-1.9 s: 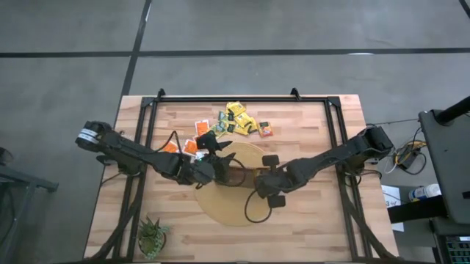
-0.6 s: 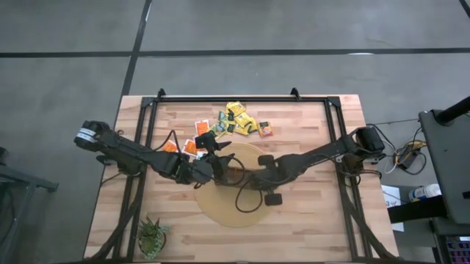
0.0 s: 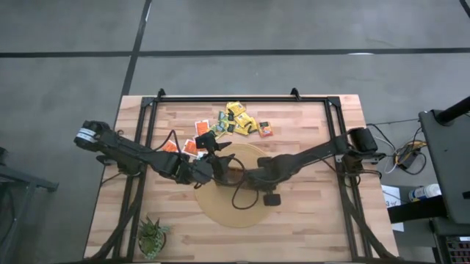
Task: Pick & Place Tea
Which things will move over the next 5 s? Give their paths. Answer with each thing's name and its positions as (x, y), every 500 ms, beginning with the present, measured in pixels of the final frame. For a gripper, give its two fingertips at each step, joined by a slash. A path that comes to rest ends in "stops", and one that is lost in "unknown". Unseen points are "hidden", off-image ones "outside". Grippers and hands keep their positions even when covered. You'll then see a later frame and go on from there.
robot's left gripper: (231, 143)/(234, 153) (231, 143)/(234, 154) (231, 143)/(235, 154) (231, 143)/(235, 154) (232, 143)/(235, 154) (232, 144)/(235, 155) (232, 144)/(235, 155) (232, 144)/(235, 155) (232, 144)/(235, 155) (232, 140)/(235, 151) (232, 127)/(235, 137)
robot's right gripper: (262, 185)/(262, 185) (264, 181)/(264, 181) (266, 183)/(266, 183) (263, 184)/(263, 184) (264, 185)/(264, 185) (262, 175)/(262, 175) (264, 176)/(264, 176) (263, 165)/(263, 165) (271, 144)/(271, 144) (272, 127)/(272, 127) (271, 116)/(271, 115)

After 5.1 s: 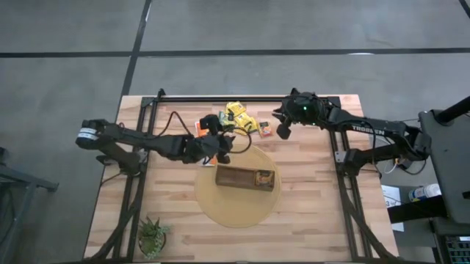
robot's right gripper: (272, 114)/(273, 112) (271, 116)/(276, 105) (266, 127)/(271, 117) (263, 136)/(268, 128) (270, 127)/(270, 127) (270, 127)/(270, 127) (270, 129)/(271, 127) (268, 131)/(271, 123) (266, 133)/(269, 123) stops

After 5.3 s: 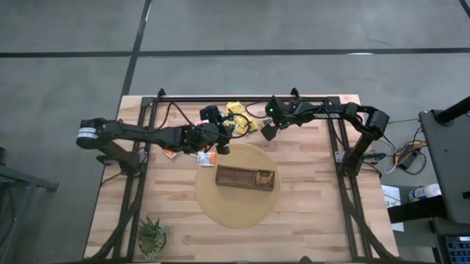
orange and black tea packet: (266, 125) (266, 125) hidden hidden hidden (250, 150) (250, 155) (250, 162) (252, 165) (257, 166) (258, 166)
robot's left gripper: (231, 116)/(234, 127) (231, 116)/(234, 127) (231, 116)/(234, 127) (231, 116)/(234, 126) (234, 115)/(238, 125) (248, 143)/(249, 155) (250, 152)/(251, 165) (257, 157)/(257, 166) (257, 162)/(257, 162) (251, 166)/(251, 166) (249, 167)/(249, 167)
robot's right gripper: (267, 129)/(275, 122) (267, 132)/(275, 125) (266, 135)/(272, 129) (264, 130)/(264, 130) (248, 128)/(248, 128) (254, 143)/(254, 143) (253, 158)/(253, 158) (253, 162)/(253, 161) (252, 168)/(252, 165) (255, 173)/(255, 163) (254, 174)/(255, 161)

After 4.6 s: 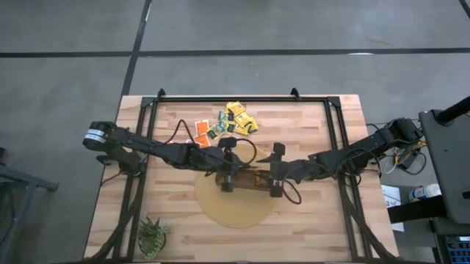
orange and black tea packet: (258, 166) (258, 166) (258, 166) (258, 166) (256, 166) (255, 166) (258, 168) (264, 173) stops
robot's right gripper: (255, 174)/(256, 162) (253, 174)/(255, 161) (253, 171)/(254, 163) (254, 168)/(254, 165) (254, 167)/(254, 167) (254, 167)/(254, 167) (263, 171)/(263, 170) (266, 177)/(266, 177) (266, 178)/(266, 178) (267, 179)/(267, 177) (264, 181)/(264, 175)

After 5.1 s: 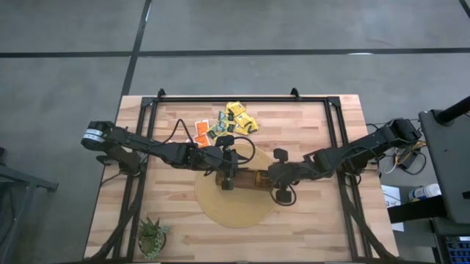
robot's right gripper: (264, 181)/(264, 176) (267, 178)/(267, 178) (264, 178)/(264, 178) (268, 193)/(268, 193) (265, 179)/(265, 179) (265, 176)/(265, 176) (265, 181)/(265, 181) (268, 182)/(268, 182) (267, 183)/(267, 183) (268, 186)/(267, 179) (266, 181)/(266, 174)

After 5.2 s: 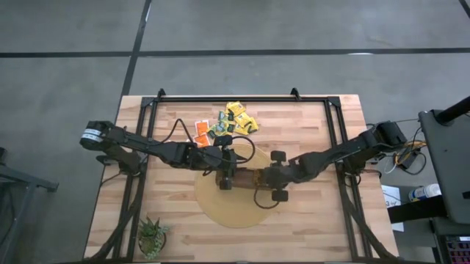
robot's right gripper: (266, 180)/(266, 174) (265, 175)/(265, 171) (265, 173)/(265, 173) (267, 173)/(267, 173) (265, 175)/(265, 175) (263, 175)/(263, 175) (265, 182)/(265, 182) (265, 192)/(265, 192) (262, 184)/(262, 184) stops

